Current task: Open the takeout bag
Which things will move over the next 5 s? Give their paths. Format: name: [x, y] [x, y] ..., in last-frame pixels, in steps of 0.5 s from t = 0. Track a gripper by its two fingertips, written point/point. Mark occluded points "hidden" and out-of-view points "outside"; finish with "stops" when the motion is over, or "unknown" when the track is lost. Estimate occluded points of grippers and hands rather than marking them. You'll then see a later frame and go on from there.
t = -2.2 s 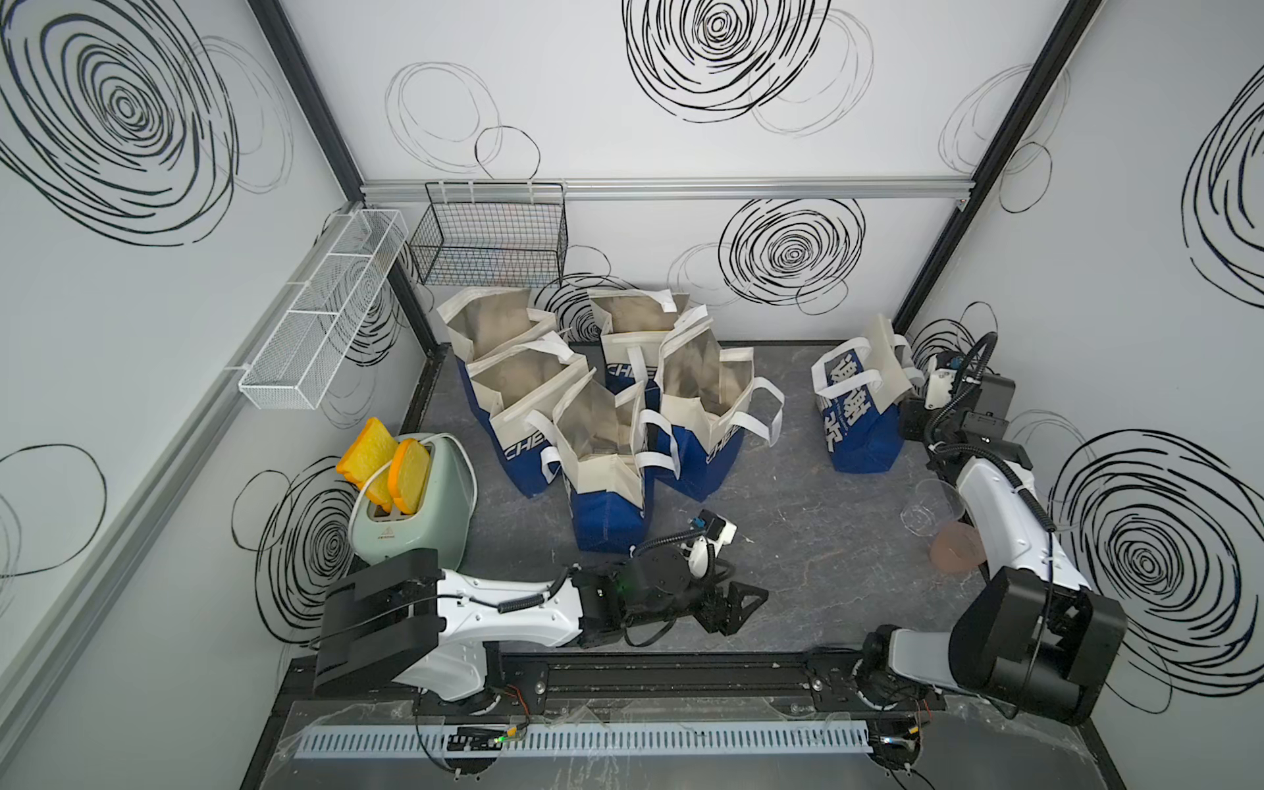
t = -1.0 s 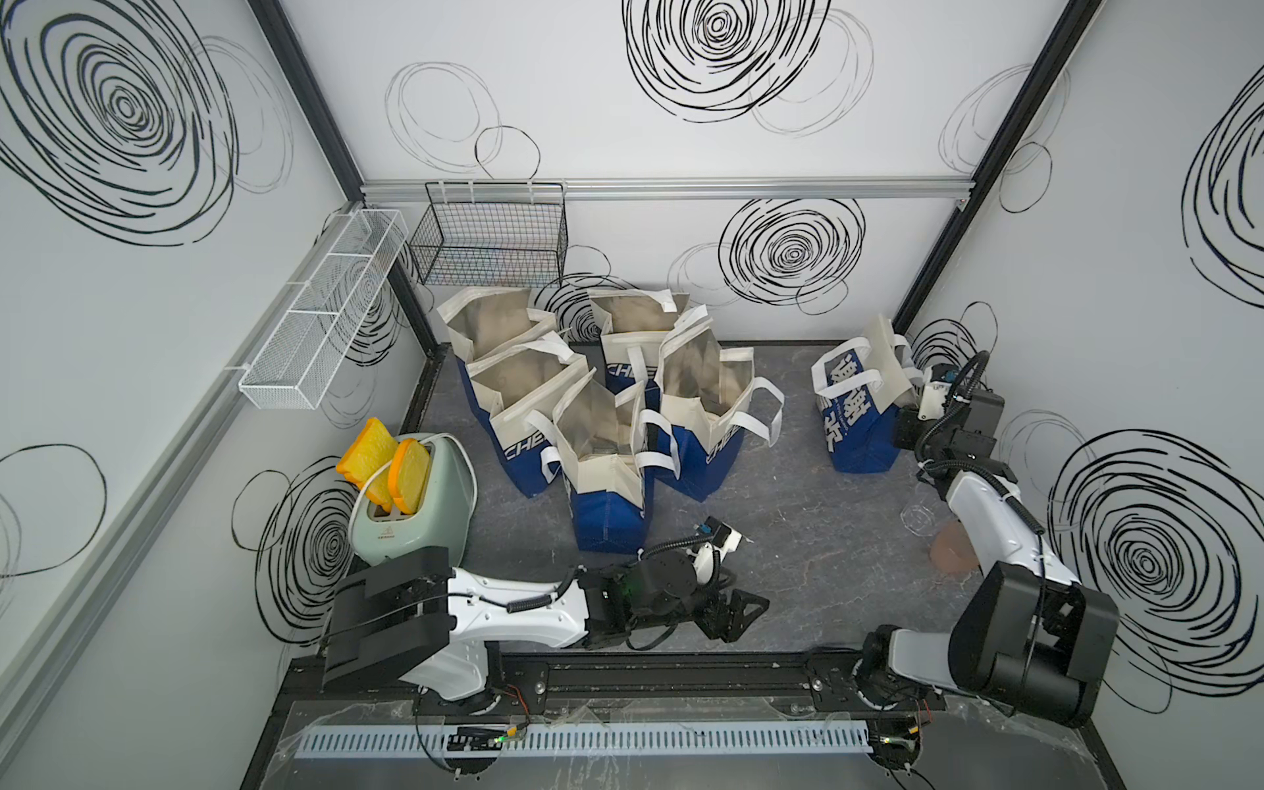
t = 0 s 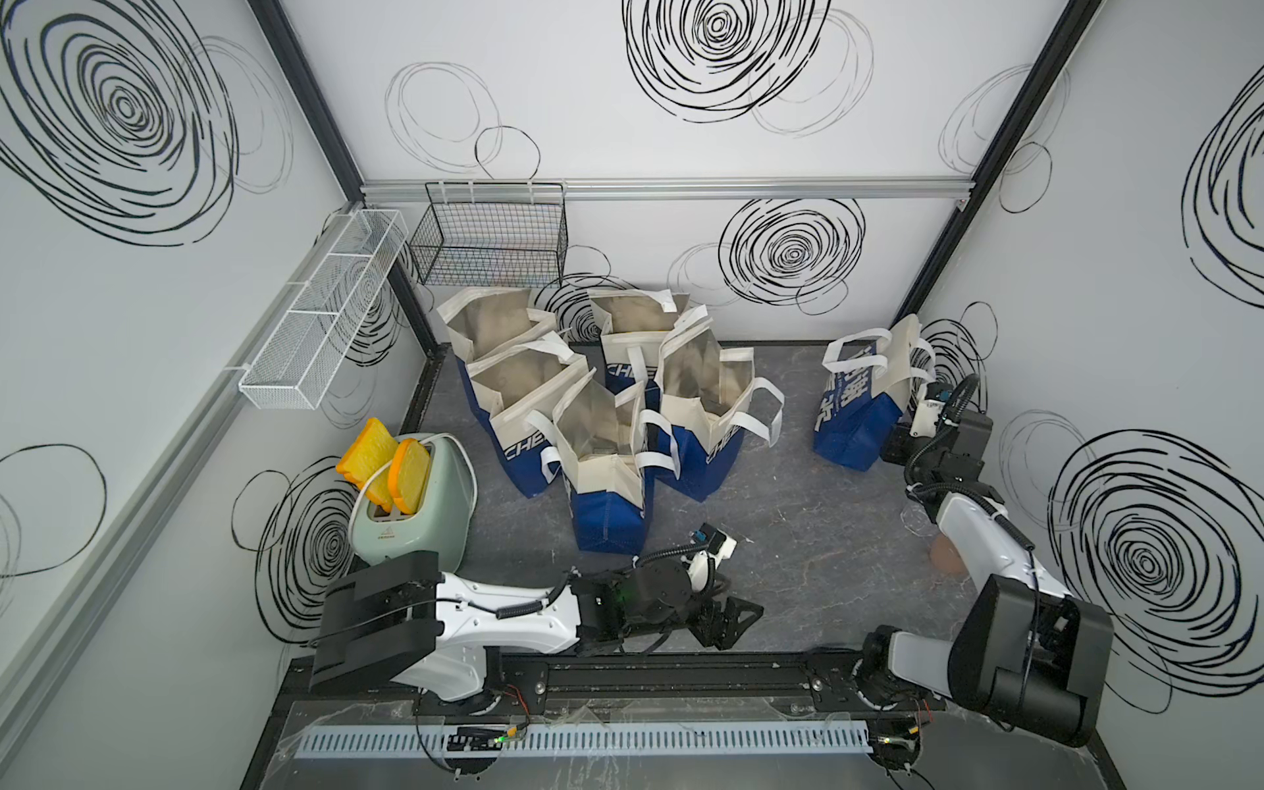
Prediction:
blue and cream takeout bag: [871, 399] [861, 417] [843, 463] [829, 473] [831, 474] [832, 474] [835, 472] [839, 468] [839, 466] [821, 477] [806, 486]
left gripper: [764, 608]/[751, 612] [762, 608]/[751, 614] [753, 610]/[739, 614] [755, 600]/[740, 606] [787, 571]/[767, 567] [833, 528]/[807, 502] [838, 519]/[816, 485] [832, 505]/[818, 469] [822, 495]/[811, 462] [797, 493]/[784, 468] [781, 496]/[765, 475]
right gripper: [887, 433]/[901, 419] [871, 456]/[885, 442] [854, 491]/[870, 468] [834, 497]/[845, 468] [865, 465]/[870, 429] [889, 442]/[894, 407] [892, 460]/[893, 425] [895, 471]/[893, 436] [877, 477]/[878, 438] [845, 465]/[871, 433] [818, 464]/[854, 439]

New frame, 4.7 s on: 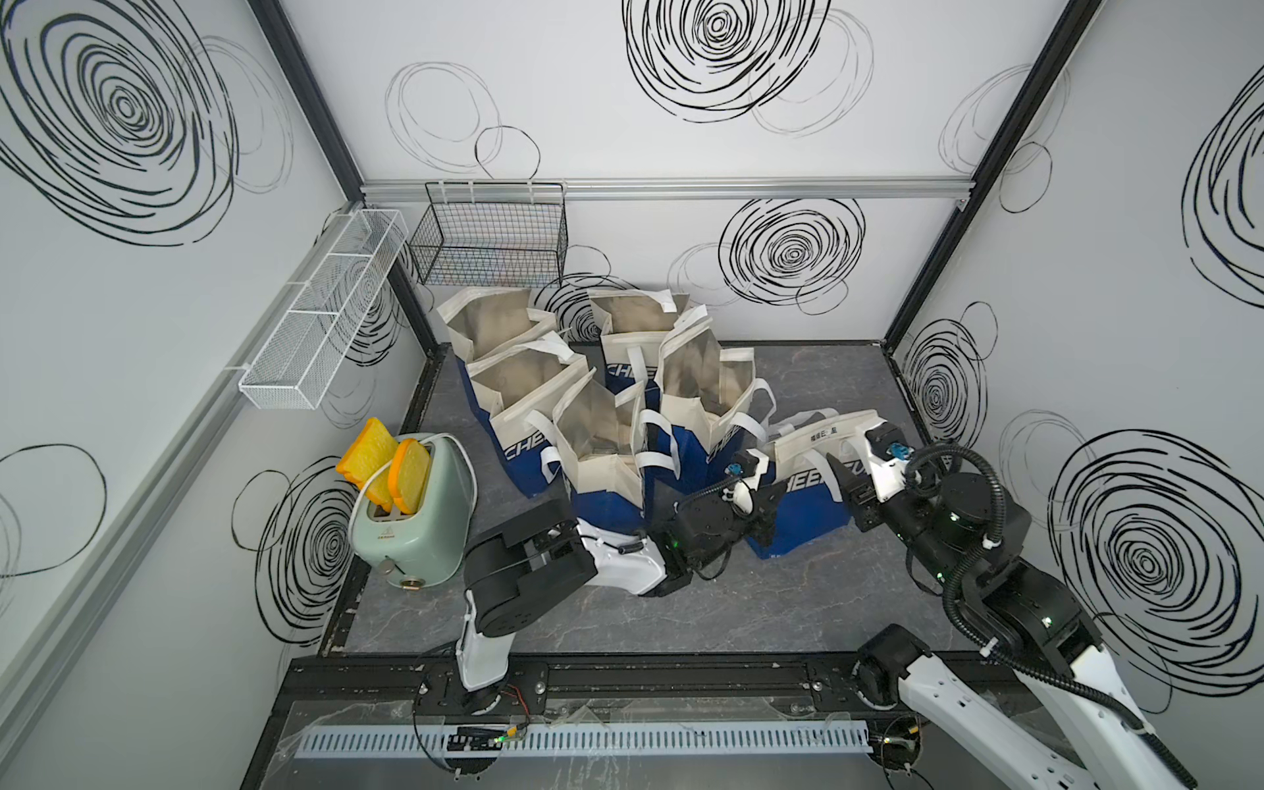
blue and cream takeout bag: [810, 484] [803, 488] [796, 493] [792, 496] [792, 496] [792, 496] [793, 497] [794, 498] [793, 498] [793, 502] [795, 508]
left gripper: [784, 492]/[768, 472] [778, 499]/[763, 478] [772, 507]/[758, 484] [768, 512]/[754, 488] [768, 512]/[754, 488] [768, 512]/[754, 488] [768, 513]/[754, 489] [768, 513]/[754, 490] [764, 515]/[750, 491] [765, 519]/[751, 497] [769, 523]/[755, 504]
right gripper: [829, 458]/[869, 431] [807, 470]/[840, 447] [785, 481]/[811, 464] [770, 489]/[792, 475] [763, 491]/[786, 476] [756, 494]/[780, 478] [760, 492]/[784, 476] [764, 490]/[788, 474] [764, 468]/[787, 453] [787, 471]/[808, 455] [805, 491]/[824, 472]

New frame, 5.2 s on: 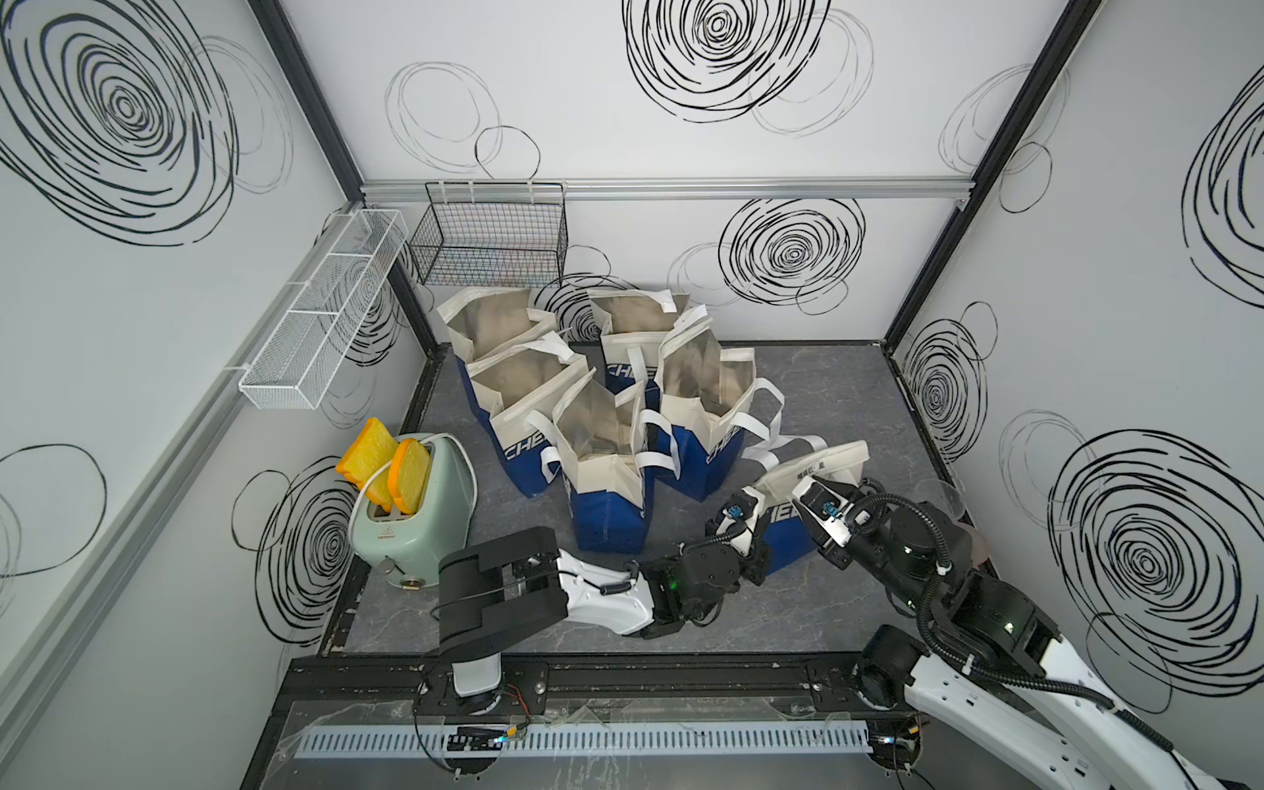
blue and cream takeout bag: [796, 508] [796, 508] [796, 507] [796, 506] [788, 500] [778, 500] [775, 497] [776, 495] [777, 493] stops
left gripper: [770, 523]/[756, 504] [770, 523]/[756, 504] [770, 523]/[756, 504] [768, 523]/[754, 504] [760, 523]/[745, 498] [751, 529]/[735, 504] [754, 534]/[731, 508] [758, 537]/[732, 510] [762, 540]/[732, 513] [769, 541]/[725, 516] [766, 553]/[706, 516]
right gripper: [796, 502]/[814, 482] [782, 500]/[803, 483] [774, 499]/[796, 483] [772, 498]/[794, 482] [778, 476]/[798, 460] [772, 468]/[792, 452] [776, 458]/[797, 440] [792, 452]/[811, 432] [808, 445]/[825, 424] [827, 442]/[845, 426] [860, 440]/[873, 423]

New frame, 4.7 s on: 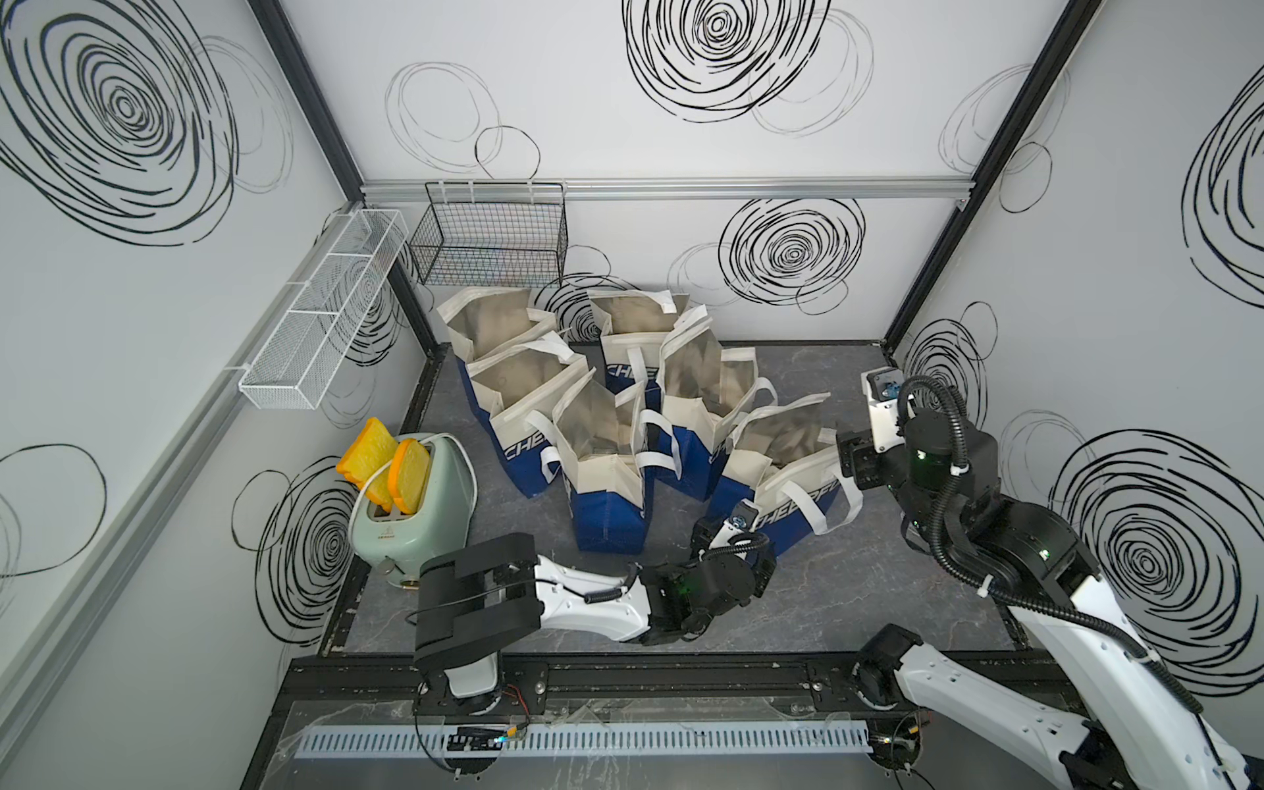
left gripper: [772, 541]/[719, 517] [760, 563]/[695, 515] [642, 514]/[594, 493] [591, 506]/[557, 496] [587, 433]/[563, 434] [553, 450]/[530, 447] [530, 463]/[511, 454] [518, 476]/[500, 463] [515, 470]/[500, 458] [521, 464]/[506, 454] [527, 470]/[510, 460]
right gripper: [837, 442]/[857, 431] [879, 438]/[887, 417] [880, 398]/[899, 366] [879, 391]/[899, 361] [869, 401]/[887, 373] [865, 400]/[880, 372] [856, 403]/[869, 375] [848, 412]/[860, 384] [853, 433]/[867, 407] [853, 446]/[861, 423] [851, 460]/[861, 438]

